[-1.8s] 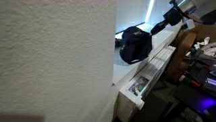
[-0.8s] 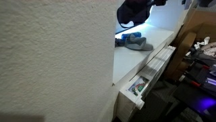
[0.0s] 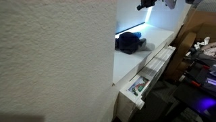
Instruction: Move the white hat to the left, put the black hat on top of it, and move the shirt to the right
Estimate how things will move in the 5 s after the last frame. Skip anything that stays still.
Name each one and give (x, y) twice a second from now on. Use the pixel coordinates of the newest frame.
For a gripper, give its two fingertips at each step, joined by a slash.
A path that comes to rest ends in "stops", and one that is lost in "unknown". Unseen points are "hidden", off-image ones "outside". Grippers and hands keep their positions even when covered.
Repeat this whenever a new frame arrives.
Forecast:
gripper: (138, 9)/(138, 8) (139, 8)/(137, 7) (137, 32)/(133, 30) (135, 39)/(130, 38) (122, 29)/(115, 29) (121, 20)/(114, 25) (121, 20)/(114, 24) (120, 27)/(114, 31) (117, 29)/(112, 33) (115, 33)/(110, 38) (116, 34)/(111, 38)

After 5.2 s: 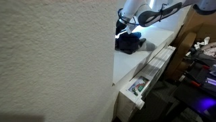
black cap: (129, 43) (129, 43) (129, 43) (128, 43) (126, 42) (121, 38) stops
white-grey cap: (139, 44) (139, 44) (140, 44) (140, 44) (140, 44) (138, 44) (135, 44) stops
gripper: (116, 35)/(111, 39) (116, 37)/(111, 41) (117, 42)/(113, 46) (115, 42)/(113, 43) (114, 41)/(113, 42) (111, 29)/(110, 30) (117, 23)/(113, 25) (122, 28)/(116, 31) (124, 29)/(118, 33) (116, 27)/(111, 32) (107, 33)/(104, 40)

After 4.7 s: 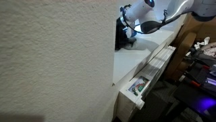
gripper: (112, 29)/(107, 34) (107, 33)/(103, 40) (108, 34)/(105, 40) (109, 36)/(106, 42) (108, 39)/(107, 42) (108, 40)/(108, 40) (108, 38)/(107, 40) (109, 37)/(106, 42) (108, 37)/(105, 42) (112, 36)/(108, 40) (111, 37)/(108, 40)

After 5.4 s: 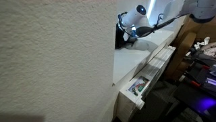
black cap: (120, 38) (121, 38) (124, 36) (129, 34) (133, 33) (132, 33) (128, 35) stops
dark grey shirt with orange print: (114, 42) (113, 37) (118, 24) (129, 17) (145, 15) (169, 12) (184, 11) (182, 13) (180, 15) (172, 19) (165, 23)
gripper: (109, 35)/(108, 37) (108, 15)/(107, 15) outside outside outside outside outside outside outside outside outside

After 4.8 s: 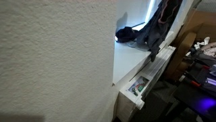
dark grey shirt with orange print: (160, 24) (171, 20) (165, 8) (158, 7) (150, 5) (146, 5) (158, 9) (157, 9) (151, 8) stops

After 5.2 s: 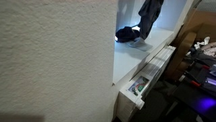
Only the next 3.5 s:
dark grey shirt with orange print: (151, 8) (160, 7) (166, 7) (156, 12) (146, 17) (143, 22) (142, 27) (141, 32)
gripper: outside outside outside outside outside outside (146, 3)/(146, 3) (150, 4)/(147, 2)

